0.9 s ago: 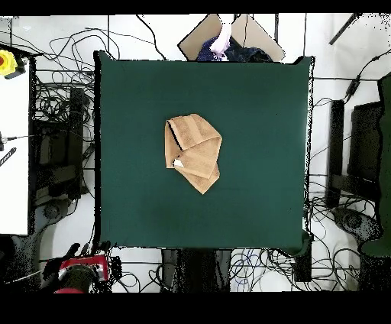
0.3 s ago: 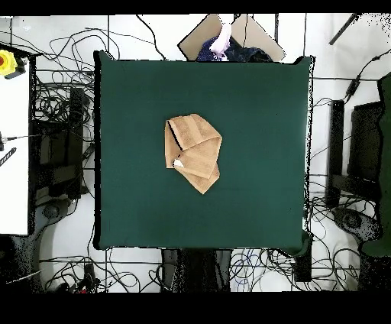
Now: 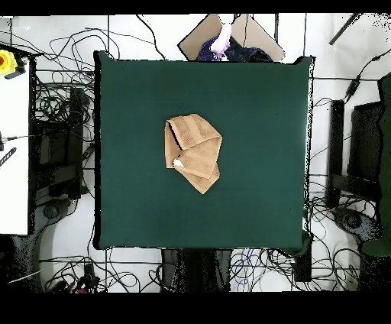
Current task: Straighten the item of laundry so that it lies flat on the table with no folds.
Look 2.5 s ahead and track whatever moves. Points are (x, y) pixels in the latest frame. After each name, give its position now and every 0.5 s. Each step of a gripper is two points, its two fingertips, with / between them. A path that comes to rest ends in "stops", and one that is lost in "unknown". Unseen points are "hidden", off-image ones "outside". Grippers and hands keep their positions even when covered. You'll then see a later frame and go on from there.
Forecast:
gripper: (74, 284)/(90, 280) (91, 259)/(107, 257) (110, 223)/(126, 223) (124, 214)/(139, 214) (135, 225)/(148, 225) (140, 230)/(152, 230)

